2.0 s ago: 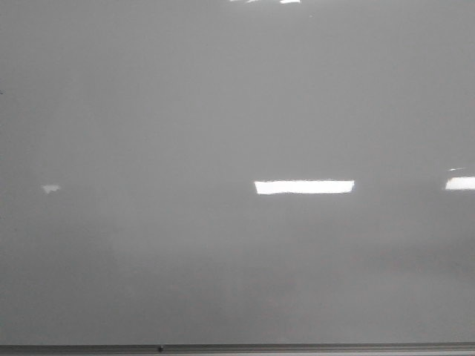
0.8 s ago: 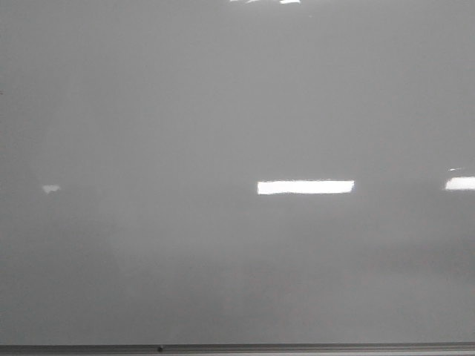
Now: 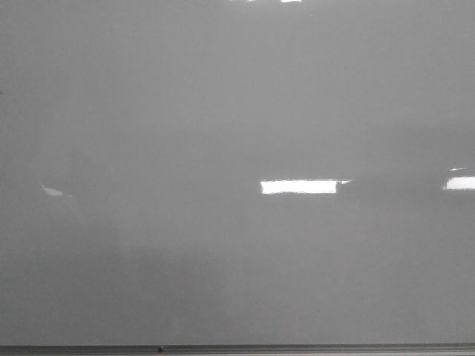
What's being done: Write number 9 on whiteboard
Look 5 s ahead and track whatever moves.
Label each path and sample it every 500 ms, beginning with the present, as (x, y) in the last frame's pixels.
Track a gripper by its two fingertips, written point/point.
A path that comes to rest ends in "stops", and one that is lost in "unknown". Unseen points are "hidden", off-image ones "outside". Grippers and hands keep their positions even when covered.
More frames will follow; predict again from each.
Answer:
whiteboard marker with red attachment: hidden hidden hidden hidden hidden hidden hidden (3, 59) (112, 74) (151, 82) (154, 82)
robot's left gripper: outside outside outside outside outside/(10, 209) outside/(7, 215) outside outside (132, 199)/(131, 210) (162, 221)/(159, 236) (163, 218)/(161, 233)
robot's right gripper: outside outside outside outside outside outside outside outside outside outside (134, 52)/(173, 57)

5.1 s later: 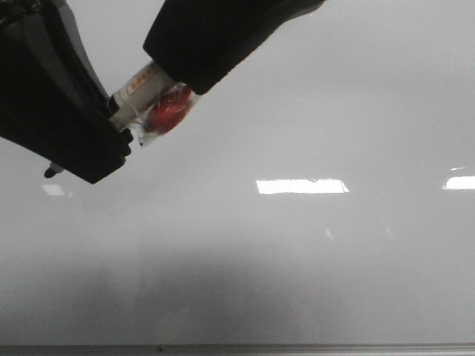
whiteboard marker with red attachment: (154, 82) (154, 79) (187, 88) (220, 98) (244, 128) (262, 173) (245, 172) (164, 82) (97, 83) (87, 82) (89, 76)
robot's left gripper: (164, 217)/(162, 232) (175, 149)/(181, 214) outside/(4, 144) outside outside outside outside outside (111, 172)/(106, 217) (113, 185)/(111, 201) (117, 182)/(116, 196)
robot's right gripper: (138, 51)/(164, 54) (146, 49)/(162, 51) (304, 53)/(315, 55) (274, 60)/(286, 64) (266, 110)/(278, 112) (276, 107)/(287, 108) (268, 156)/(278, 154) (168, 60)/(176, 51) (88, 62)/(100, 51) (70, 61)/(84, 49) (54, 34)/(96, 16)

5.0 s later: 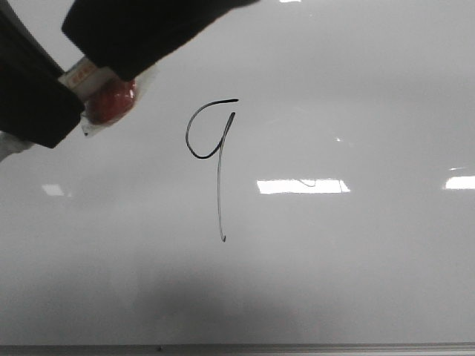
whiteboard marker with red attachment: (89, 76) (39, 61) hidden hidden hidden hidden hidden hidden hidden hidden hidden
robot's left gripper: (117, 182)/(116, 196) (39, 153)/(44, 159) outside outside outside/(9, 205) outside outside outside outside outside outside
robot's right gripper: (54, 33)/(96, 15) outside outside outside stops

